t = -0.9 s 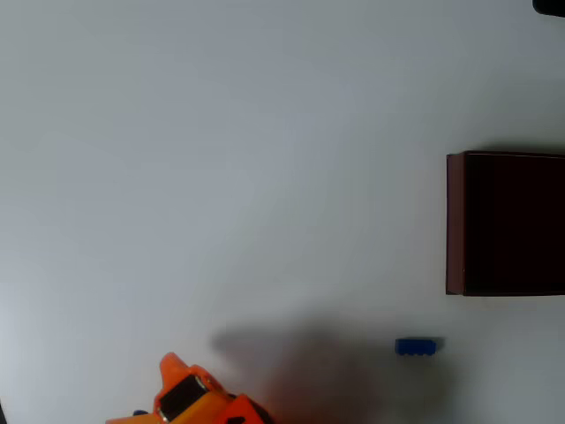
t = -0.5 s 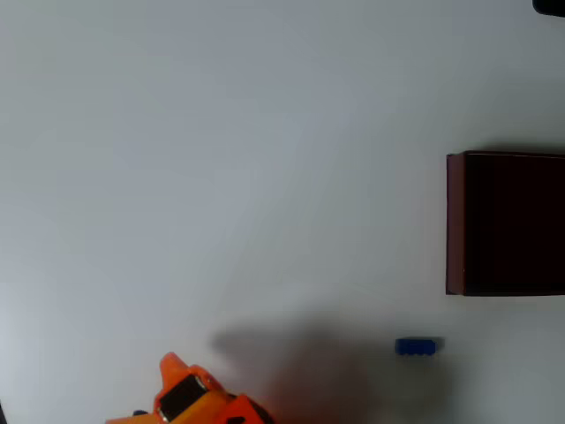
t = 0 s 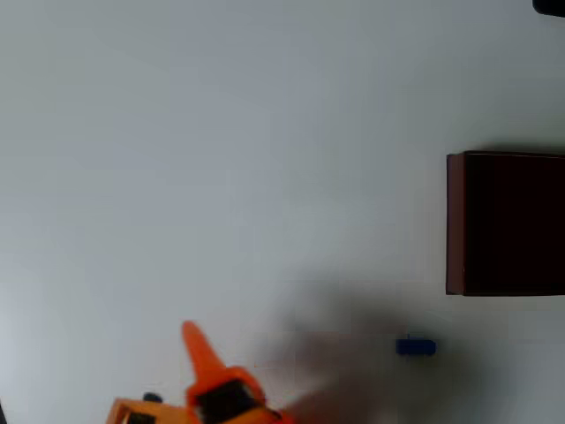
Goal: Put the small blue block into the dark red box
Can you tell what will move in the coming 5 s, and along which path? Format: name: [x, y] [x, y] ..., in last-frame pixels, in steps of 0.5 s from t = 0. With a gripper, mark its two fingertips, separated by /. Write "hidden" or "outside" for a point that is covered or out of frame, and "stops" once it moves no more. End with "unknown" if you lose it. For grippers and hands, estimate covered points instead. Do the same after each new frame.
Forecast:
small blue block: [415, 346] hidden [415, 346] [415, 346] [415, 346] hidden [415, 346] [415, 346] [444, 351] hidden hidden
gripper: [203, 342]/[197, 326] [374, 298]/[374, 298] [401, 368]/[410, 374] [399, 355]/[400, 363] [401, 353]/[404, 391] [407, 339]/[404, 377] [413, 333]/[410, 370] [408, 341]/[407, 378] [423, 338]/[423, 344] [530, 323]/[534, 329] [493, 238]/[501, 244]

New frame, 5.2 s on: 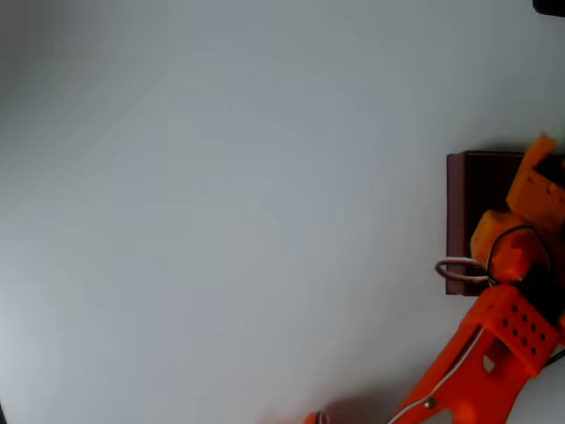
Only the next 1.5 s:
gripper: [503, 225]/[535, 242] [434, 253]/[463, 237] [284, 310]/[284, 310] [212, 335]/[212, 335]

